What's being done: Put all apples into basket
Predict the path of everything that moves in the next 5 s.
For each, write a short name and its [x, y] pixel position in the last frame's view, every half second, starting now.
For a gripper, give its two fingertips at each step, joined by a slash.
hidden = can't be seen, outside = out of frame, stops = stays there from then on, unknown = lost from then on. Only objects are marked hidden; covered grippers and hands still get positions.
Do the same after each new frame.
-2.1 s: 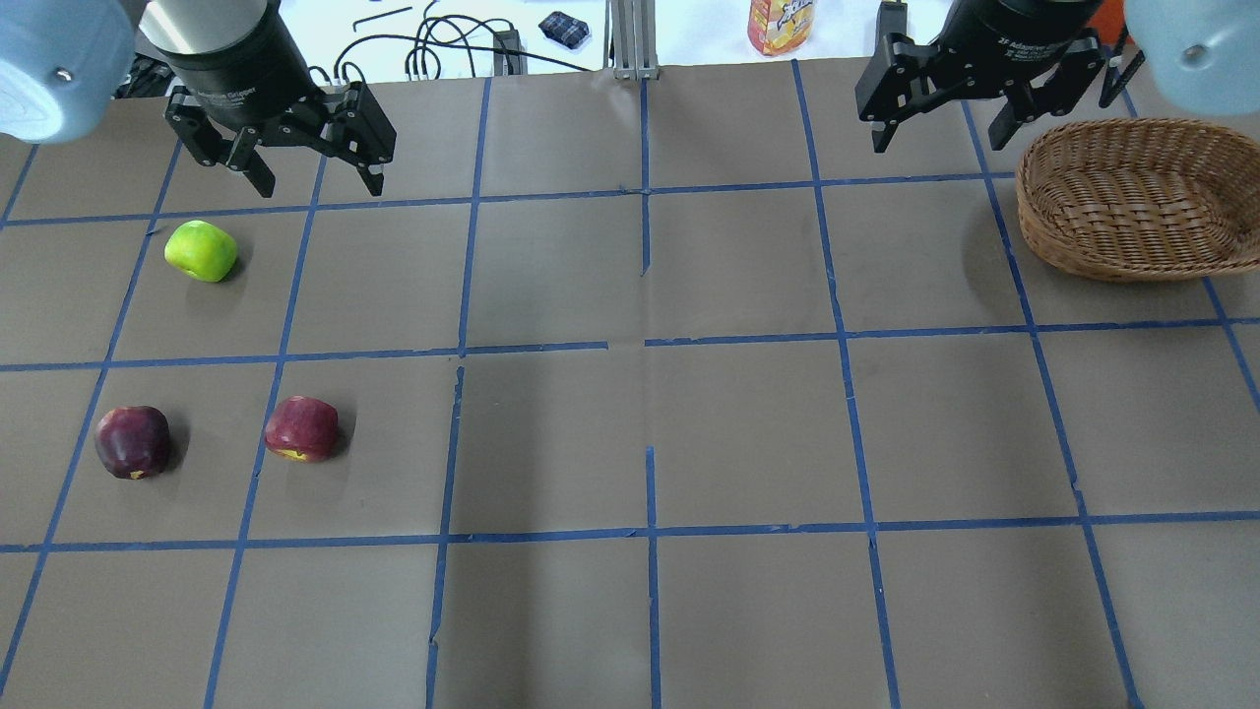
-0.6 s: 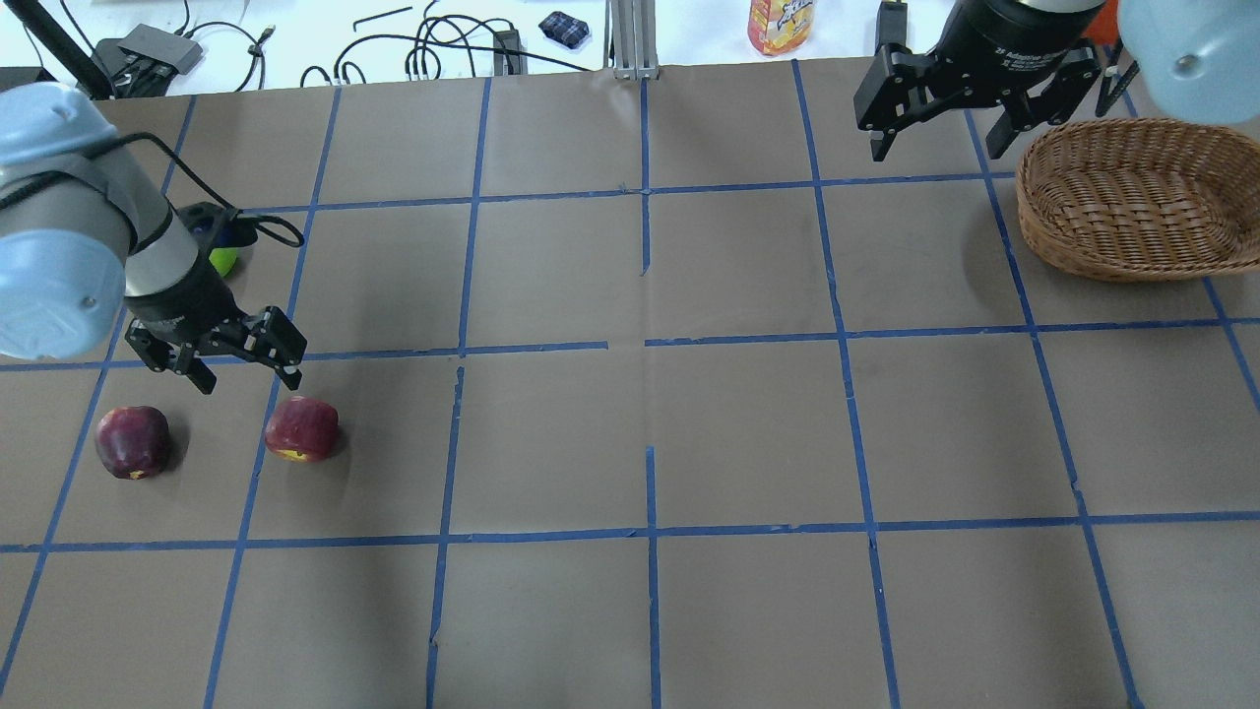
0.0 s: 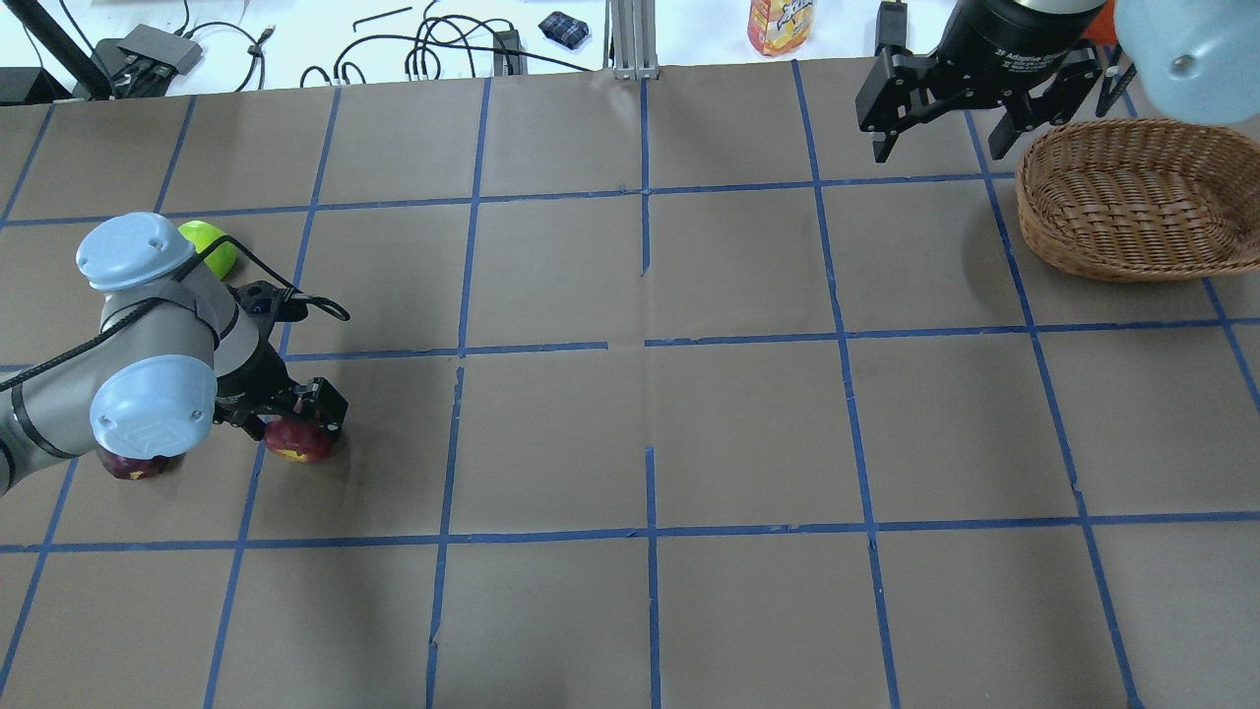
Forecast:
red apple: [301, 431] [308, 393] [441, 366] [591, 357] [638, 358] [640, 357] [627, 358] [629, 358] [628, 359] [628, 361] [673, 335]
robot's left gripper: [265, 432]/[335, 432] [277, 400]/[333, 402] [416, 373]/[471, 369] [571, 365]/[627, 353] [614, 367]/[672, 348] [563, 310]/[630, 283] [286, 301]/[362, 313] [90, 362]/[167, 374] [76, 398]/[149, 402] [92, 421]/[162, 420] [103, 435]/[162, 434]
robot's right gripper: [882, 154]/[988, 151] [879, 153]/[986, 151] [878, 154]/[984, 152] [879, 153]/[986, 151] [878, 158]/[984, 155] [830, 179]/[925, 175] [685, 226]/[765, 221] [603, 288]/[675, 292] [599, 338]/[669, 338] [591, 361]/[659, 358] [613, 360]/[668, 354]

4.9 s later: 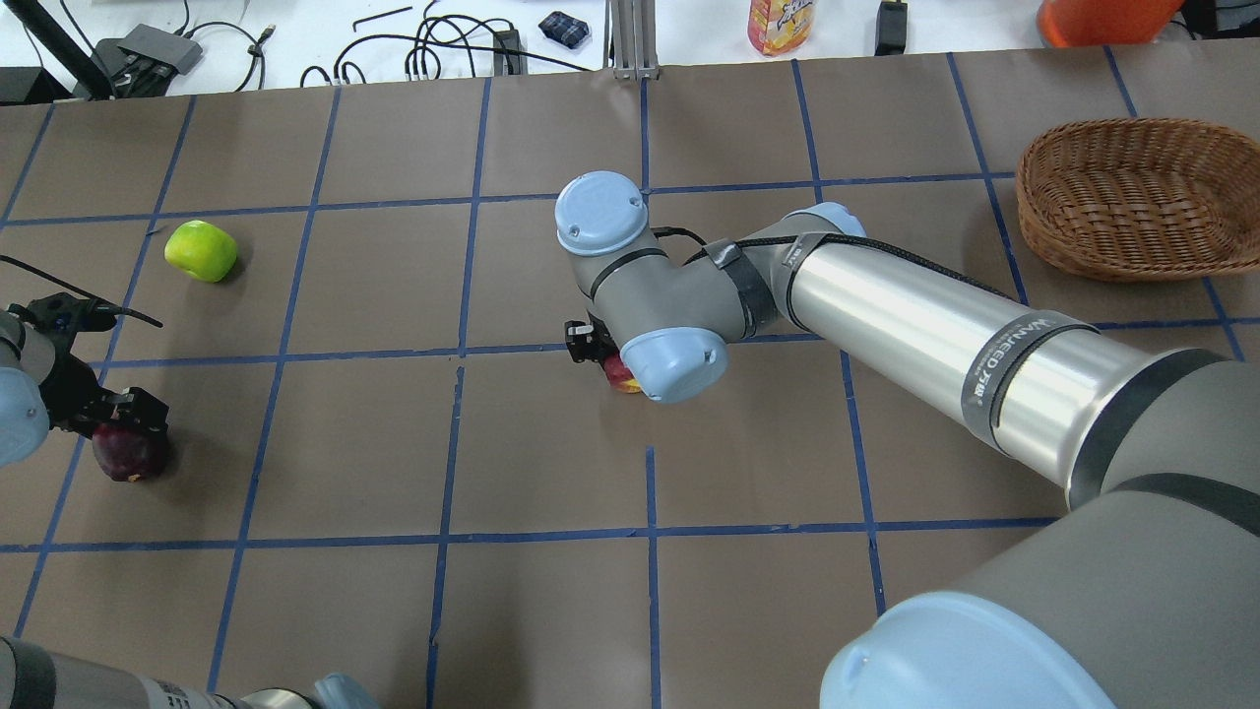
red apple: [632, 362] [776, 268] [938, 191] [1123, 162] [1170, 183] [1210, 201] [1203, 201] [1207, 197] [1207, 197] hidden [1207, 197]
dark purple apple: [132, 445] [149, 401] [223, 359] [428, 328] [575, 339] [700, 342] [695, 297] [637, 274] [649, 284] [646, 270] [667, 258]
robot's left gripper: [102, 434]/[165, 433] [88, 405]/[149, 407] [187, 326]/[245, 340] [419, 314]/[480, 316] [600, 336]/[661, 328] [671, 342]/[730, 328] [649, 320]/[721, 303] [506, 267]/[578, 257] [273, 230]/[346, 230] [153, 219]/[220, 233] [161, 236]/[216, 257]
robot's right gripper: [610, 365]/[665, 360] [659, 296]/[717, 292] [930, 186]/[993, 186] [1090, 164]/[1143, 153] [1162, 202]/[1213, 191] [1186, 201]/[1245, 188] [1153, 187]/[1209, 174] [983, 169]/[1035, 152] [782, 180]/[840, 161] [627, 235]/[680, 209] [604, 283]/[653, 249]

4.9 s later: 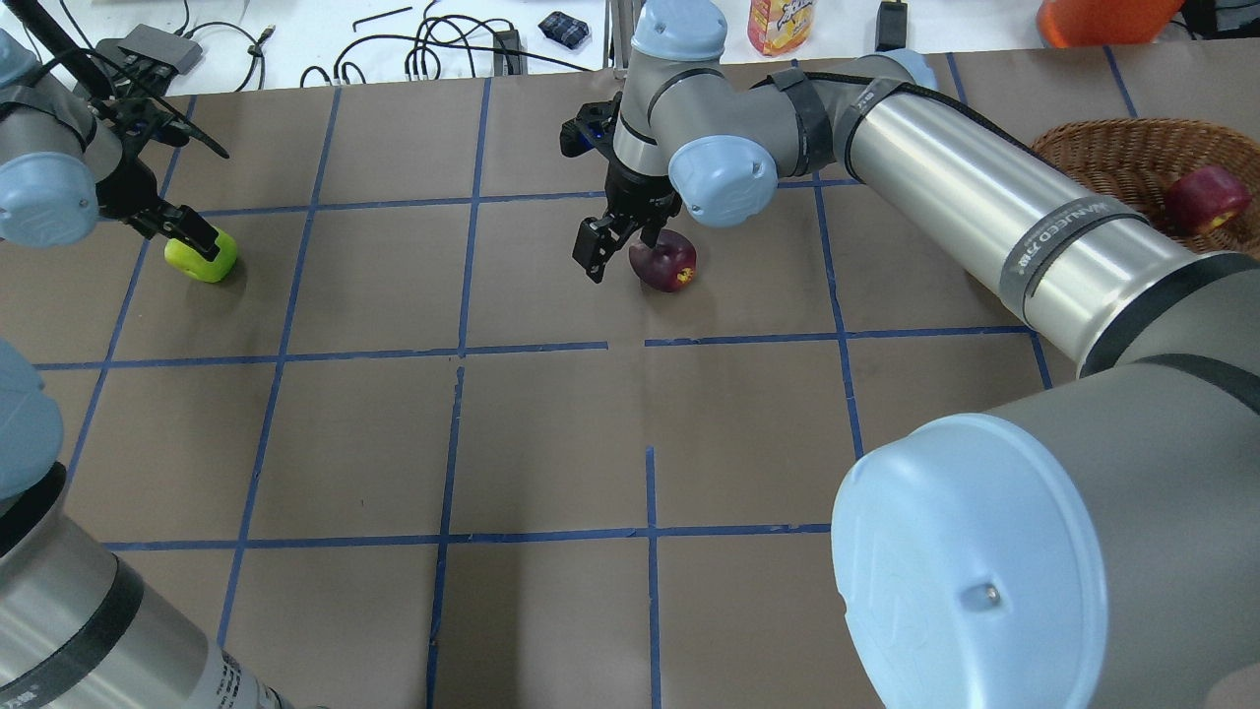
dark purple apple: [664, 260] [676, 252] [681, 240] [689, 237] [697, 234] [841, 205] [985, 176] [1111, 161] [1130, 205] [1142, 199] [1143, 198]
green apple: [201, 250] [199, 251] [197, 246] [272, 264] [346, 282] [456, 305] [566, 329] [660, 348] [665, 339] [670, 318] [673, 321]
robot's left gripper: [153, 233]/[211, 253] [175, 234]/[228, 254] [186, 234]/[233, 251] [250, 244]/[303, 251] [326, 273]/[385, 273] [411, 314]/[473, 307] [545, 325]/[608, 308] [630, 346]/[691, 328] [635, 338]/[695, 324] [614, 289]/[683, 276] [493, 246]/[568, 236]
robot's right gripper: [596, 276]/[646, 244] [620, 270]/[669, 232] [638, 247]/[688, 207] [661, 244]/[711, 206] [679, 250]/[723, 217] [780, 196]/[827, 171] [986, 171]/[1034, 146] [1105, 173]/[1149, 147] [1134, 201]/[1181, 175] [1102, 173]/[1151, 141] [914, 196]/[970, 167]

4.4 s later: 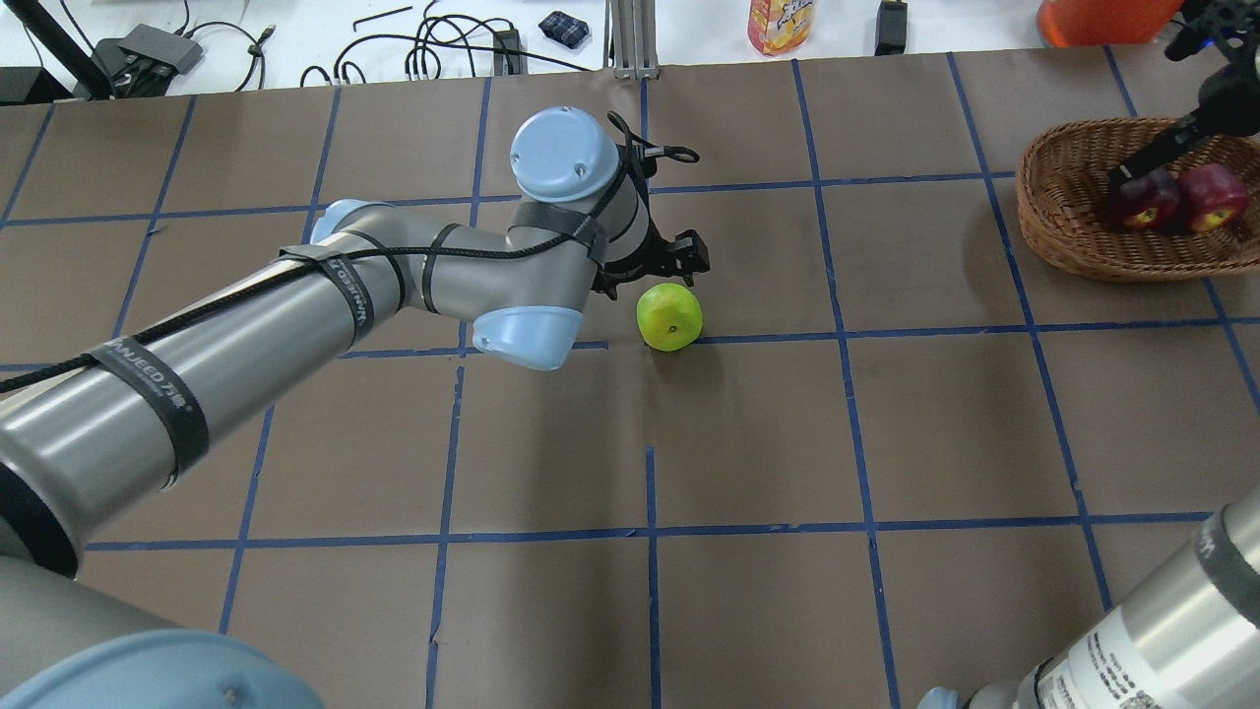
green apple: [669, 317] [673, 321] [676, 324] [679, 327] [681, 328] [693, 313] [752, 248] [894, 139] [992, 161] [1091, 182] [1097, 194]
robot's left gripper: [620, 295]/[688, 282] [523, 252]/[597, 241] [337, 233]/[419, 231] [259, 237]/[350, 234] [246, 231]/[339, 231] [242, 227]/[336, 227] [261, 230]/[355, 229] [283, 227]/[376, 225] [293, 226]/[385, 224] stops
robot's right gripper: [1118, 179]/[1168, 149] [945, 183]/[999, 152] [760, 271]/[825, 249] [670, 309]/[738, 290] [645, 330]/[709, 308] [655, 341]/[711, 320] [710, 248]/[769, 233] [869, 131]/[929, 117] [1028, 131]/[1076, 107] [1066, 188]/[1111, 168] [1070, 211]/[1116, 192]

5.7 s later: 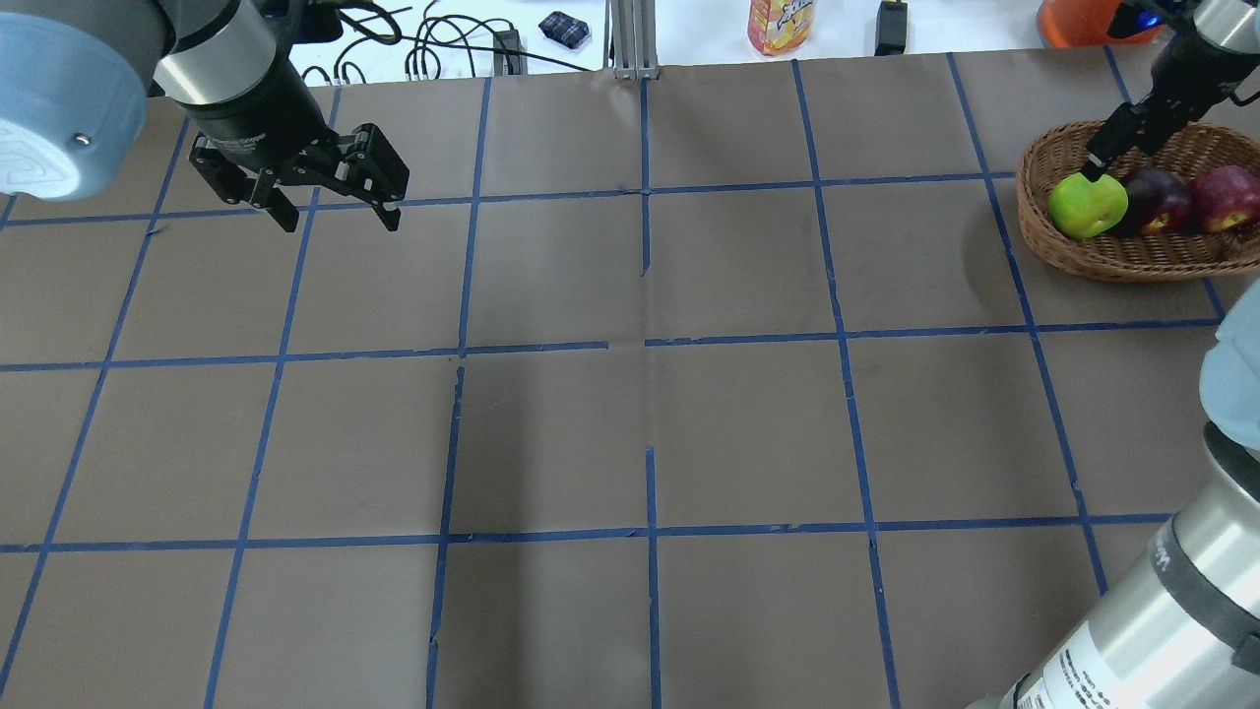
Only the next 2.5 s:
robot's left gripper: [300, 224]/[393, 223] [298, 217]/[392, 215] [308, 201]/[400, 197] [306, 191]/[398, 187] [301, 188]/[395, 186] [289, 187]/[384, 183]
robot's right gripper: [1090, 175]/[1144, 151] [1000, 144]/[1060, 114] [847, 152]/[930, 129] [823, 173]/[922, 150] [836, 222]/[936, 198] [842, 199]/[945, 176]

